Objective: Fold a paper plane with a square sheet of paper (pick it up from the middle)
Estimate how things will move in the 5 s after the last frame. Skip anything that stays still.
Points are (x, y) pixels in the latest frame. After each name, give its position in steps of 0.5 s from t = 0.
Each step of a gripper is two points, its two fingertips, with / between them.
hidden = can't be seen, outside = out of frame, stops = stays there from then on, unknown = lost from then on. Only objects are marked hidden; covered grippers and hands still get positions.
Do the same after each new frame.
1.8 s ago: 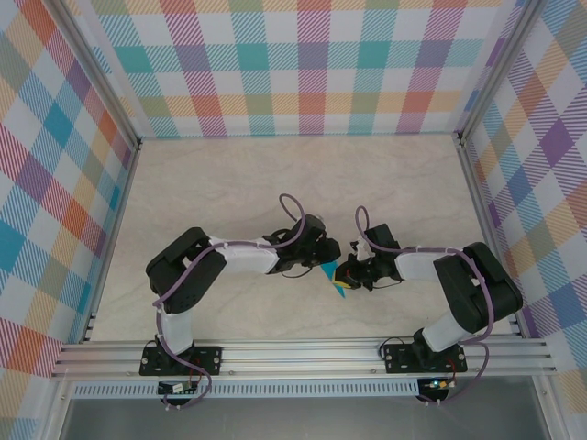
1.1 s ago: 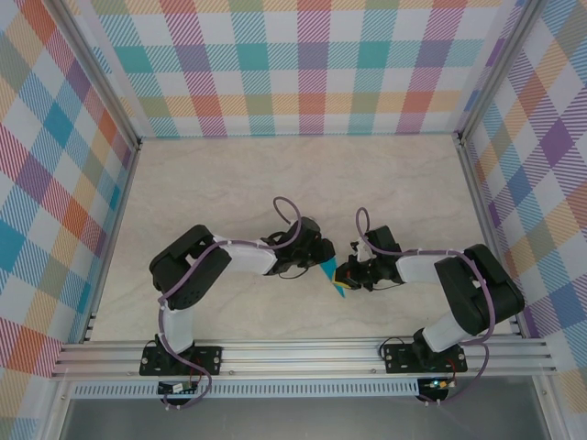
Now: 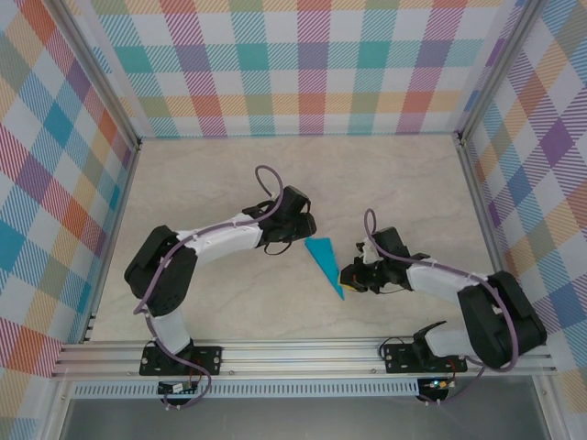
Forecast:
blue paper plane: (325, 260) (325, 260) (325, 260) (325, 260) (325, 260) (325, 260) (324, 261) (323, 261) (321, 262) (321, 258) (322, 248)
robot's left gripper: (298, 231)/(311, 227) (305, 252)/(327, 249) (311, 251)/(336, 247) (314, 253)/(333, 250) (312, 257)/(331, 254) (307, 261)/(318, 259) (307, 261)/(316, 260) (306, 261)/(314, 260) (305, 261)/(313, 260) (293, 259)/(302, 257) (263, 258)/(273, 254)
robot's right gripper: (338, 282)/(339, 283) (358, 273)/(364, 276) (357, 277)/(365, 281) (355, 278)/(363, 282) (351, 277)/(359, 281) (343, 278)/(352, 283) (331, 271)/(340, 276) (324, 274)/(333, 277) (325, 277)/(331, 279) (327, 277)/(327, 277) (330, 258)/(330, 258)

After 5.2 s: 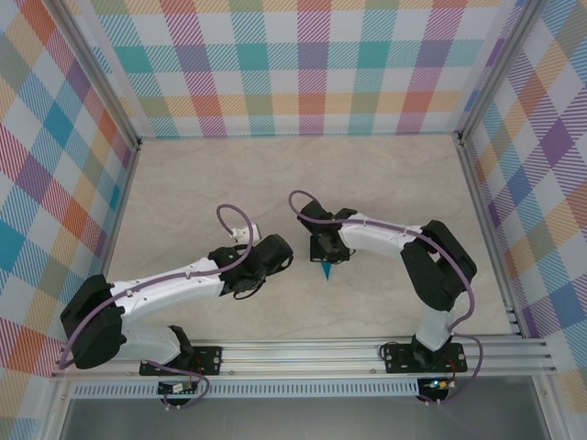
robot's left gripper: (260, 258)/(270, 255) (256, 259)/(266, 255) (255, 258)/(266, 254) (255, 258)/(266, 253) (255, 258)/(266, 253) (251, 258)/(262, 254) (243, 256)/(255, 252) (186, 242)/(221, 230) (163, 244)/(197, 231) (158, 241)/(191, 230) (181, 223)/(213, 219)
robot's right gripper: (326, 257)/(326, 257) (323, 259)/(326, 259) (322, 257)/(327, 257) (319, 255)/(329, 254) (316, 252)/(324, 252) (312, 238)/(327, 238) (352, 220)/(383, 222) (413, 231)/(449, 238) (396, 226)/(429, 231) (386, 214)/(417, 214) (391, 211)/(422, 213)

